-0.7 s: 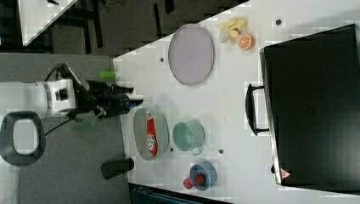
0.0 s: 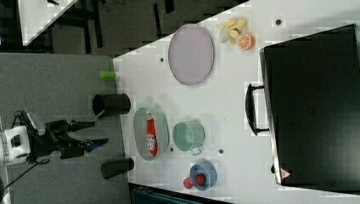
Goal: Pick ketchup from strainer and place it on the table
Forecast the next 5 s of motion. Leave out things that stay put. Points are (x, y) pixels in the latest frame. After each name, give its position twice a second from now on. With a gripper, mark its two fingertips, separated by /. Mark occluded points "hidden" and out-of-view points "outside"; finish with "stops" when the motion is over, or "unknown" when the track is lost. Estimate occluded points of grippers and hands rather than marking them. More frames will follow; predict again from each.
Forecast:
red ketchup bottle: (151, 135) (151, 135) (151, 135) (151, 135) (151, 135) (151, 134) (142, 133) (122, 131) (102, 129) (119, 105) (144, 77)
black two-finger gripper: (95, 124)/(109, 140) (102, 136)/(113, 142) (110, 142)/(121, 144) (125, 145)/(135, 145) (144, 145)/(154, 146) (146, 141)/(155, 142) (139, 138)/(148, 139) (120, 136)/(128, 139) (100, 134)/(109, 138) (118, 111)/(127, 116) (143, 84)/(152, 91)

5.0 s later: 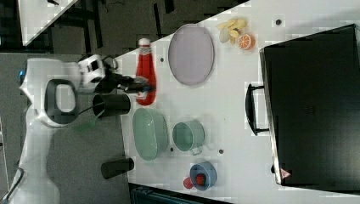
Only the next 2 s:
red ketchup bottle: (146, 75) (168, 85) (191, 94) (207, 101) (216, 103)
black two-finger gripper: (145, 82)/(154, 88) (167, 92)/(176, 98) (189, 102)/(198, 107) (205, 108)/(214, 113) (214, 111)/(223, 115)

